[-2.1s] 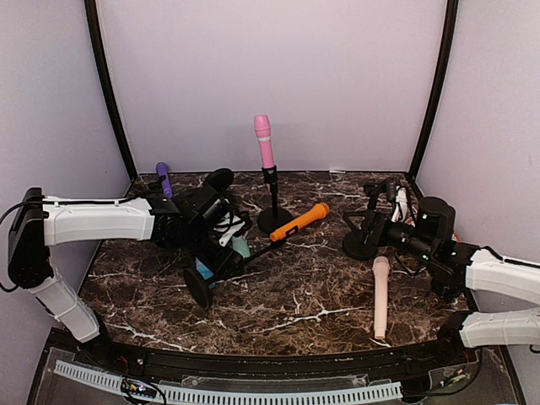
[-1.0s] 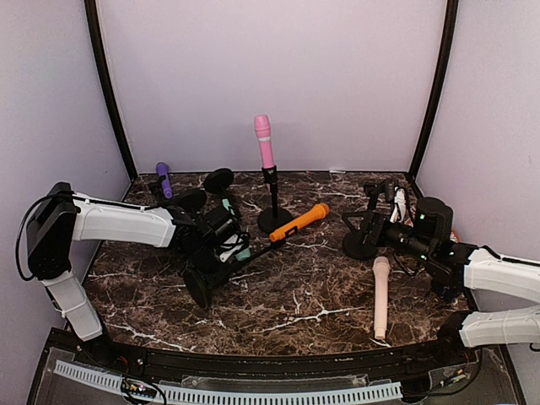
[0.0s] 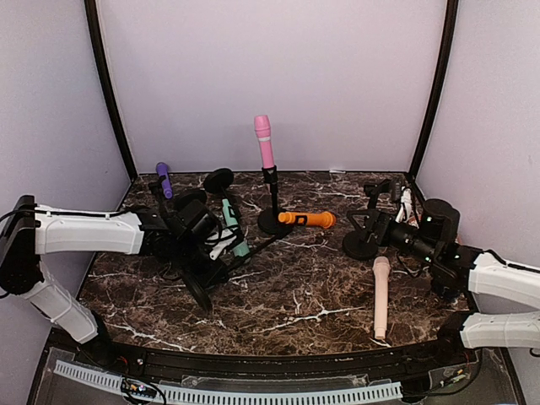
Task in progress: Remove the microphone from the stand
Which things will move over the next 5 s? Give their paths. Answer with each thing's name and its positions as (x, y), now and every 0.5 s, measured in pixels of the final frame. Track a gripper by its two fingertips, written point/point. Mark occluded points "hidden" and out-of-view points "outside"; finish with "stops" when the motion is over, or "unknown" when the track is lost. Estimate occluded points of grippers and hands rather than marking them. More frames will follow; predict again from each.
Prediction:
orange microphone: (307, 219) (295, 208) (300, 187) (297, 168) (293, 149) (289, 141) (284, 140) (282, 141) (283, 135) (287, 133) (291, 133)
black microphone stand with round base: (229, 267) (235, 243) (240, 236) (240, 227) (240, 217) (238, 212) (236, 203) (236, 202) (231, 202) (231, 213) (234, 224)
robot's left gripper: (224, 276)/(228, 280) (233, 255)/(237, 258) (241, 245)/(244, 248) (241, 246)/(244, 249) (242, 226)/(245, 229) (242, 223)/(245, 226) (240, 215)/(243, 217) (242, 214)/(244, 216) (239, 216)/(241, 218) (236, 232)/(238, 234) (236, 237)/(238, 240)
robot's right gripper: (348, 213)/(367, 217) (338, 209)/(355, 209) (313, 211)/(331, 210) (305, 201)/(326, 201) (269, 192)/(289, 188) (257, 188)/(277, 185) (272, 197)/(297, 195) (272, 214)/(294, 213) (283, 197)/(305, 197) (295, 160)/(316, 163) (299, 149)/(325, 151)

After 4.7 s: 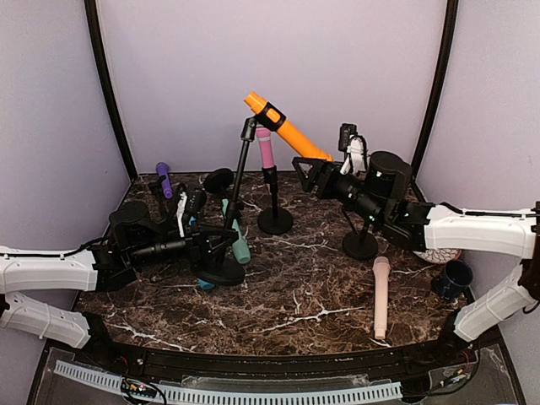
orange microphone: (289, 132) (292, 133) (295, 134) (295, 131) (288, 119) (281, 108) (278, 98) (275, 87) (280, 87) (290, 95) (289, 98)
black microphone stand with round base: (230, 218) (238, 230) (246, 243) (255, 248) (264, 240) (266, 231) (266, 225) (266, 219) (274, 214) (288, 210) (288, 210)
robot's left gripper: (236, 234)/(238, 237) (239, 253)/(240, 256) (244, 267)/(245, 270) (257, 266)/(258, 268) (266, 258)/(267, 261) (267, 251)/(268, 254) (267, 237)/(267, 241) (267, 240)/(267, 243) (257, 204)/(264, 223) (266, 224)/(280, 241) (272, 223)/(292, 238)
robot's right gripper: (295, 159)/(317, 162) (312, 131)/(341, 134) (304, 114)/(335, 117) (277, 131)/(306, 130) (271, 138)/(297, 134) (306, 120)/(330, 119) (286, 166)/(293, 158) (265, 175)/(265, 172) (272, 183)/(274, 182) (286, 171)/(289, 170) (285, 169)/(289, 168)

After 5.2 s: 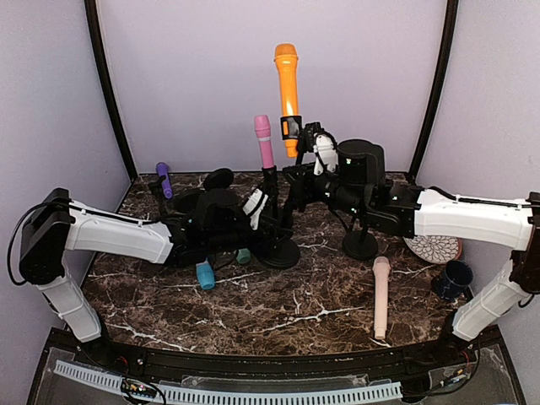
orange microphone: (289, 99) (289, 100) (276, 101) (239, 77) (213, 67) (221, 80) (221, 82) (220, 83) (227, 87) stops
black microphone stand with round base: (288, 210) (288, 211) (279, 213) (254, 191) (233, 187) (234, 201) stops
robot's left gripper: (277, 224)/(291, 234) (286, 232)/(290, 235) (278, 233)/(282, 236) (259, 213)/(263, 216) (240, 207)/(243, 210) (240, 223)/(243, 227) (239, 223)/(242, 226) (238, 224)/(242, 227) (239, 229)/(242, 232) stops
robot's right gripper: (284, 170)/(287, 169) (284, 171)/(287, 170) (277, 162)/(290, 160) (290, 148)/(314, 146) (287, 166)/(297, 159) (255, 187)/(263, 178) (243, 199)/(249, 192) (242, 194)/(244, 191) (241, 200)/(244, 195) (248, 218)/(258, 200) (266, 181)/(280, 170)

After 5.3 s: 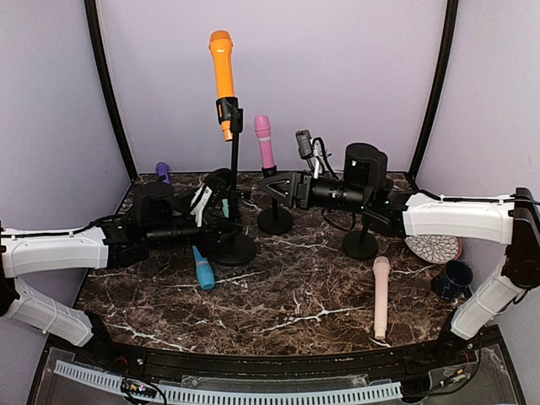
robot's right gripper: (260, 184)/(269, 183) (244, 197)/(252, 200) (238, 193)/(244, 200) (238, 187)/(241, 193) (238, 188)/(242, 193) (239, 189)/(242, 192) (238, 189)/(242, 188) (236, 197)/(243, 190) (249, 182)/(260, 171) (248, 196)/(254, 189) (244, 196)/(248, 191)

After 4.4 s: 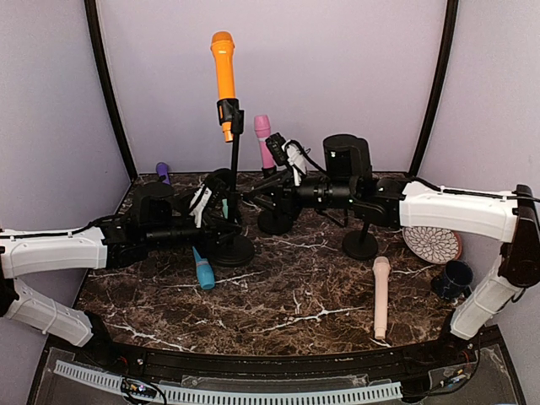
orange microphone: (225, 85) (226, 85) (225, 86) (228, 89) (237, 94) (228, 84) (211, 71) (203, 70) (198, 69) stops
black microphone stand with round base: (233, 203) (233, 204) (233, 204) (234, 207) (236, 211) (233, 204) (227, 193) (222, 191) stops
robot's left gripper: (237, 226)/(240, 230) (237, 226)/(241, 230) (237, 226)/(241, 230) (239, 230)/(242, 234) (241, 237)/(244, 240) (239, 224)/(242, 228) (234, 216)/(237, 220) (229, 213)/(233, 216) stops
robot's right gripper: (248, 196)/(255, 189) (244, 196)/(248, 191) (244, 196)/(245, 193) (245, 200)/(246, 196) (250, 208)/(251, 204) (254, 215)/(268, 188) (276, 153)/(305, 137) (249, 163)/(270, 163) (239, 177)/(250, 185) (232, 177)/(240, 183) (229, 177)/(233, 180)

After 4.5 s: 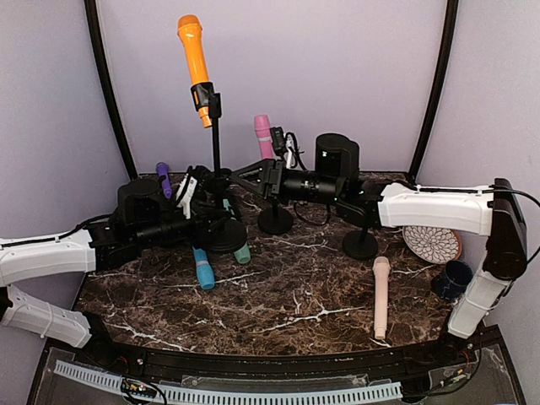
orange microphone: (197, 69) (197, 69) (196, 69) (196, 69) (198, 69) (198, 68) (200, 69) (207, 74) (216, 78) (221, 81) (221, 80)
black microphone stand with round base: (219, 190) (219, 190) (219, 190) (219, 191) (219, 190) (219, 190) (220, 191) (224, 196) (229, 201) stops
robot's left gripper: (227, 211)/(230, 214) (227, 211)/(231, 215) (227, 211)/(230, 214) (228, 212)/(232, 215) (228, 212)/(232, 215) (228, 212)/(232, 215) (228, 212)/(232, 215) (232, 217)/(235, 220) (237, 224)/(239, 227) stops
robot's right gripper: (232, 177)/(239, 183) (229, 177)/(233, 180) (229, 176)/(232, 177) (231, 179)/(234, 178) (228, 186)/(234, 186) (230, 182)/(236, 182) (231, 178)/(233, 178) (236, 186)/(237, 183) (236, 193)/(239, 189) (240, 202)/(244, 194) (254, 187)/(268, 169)

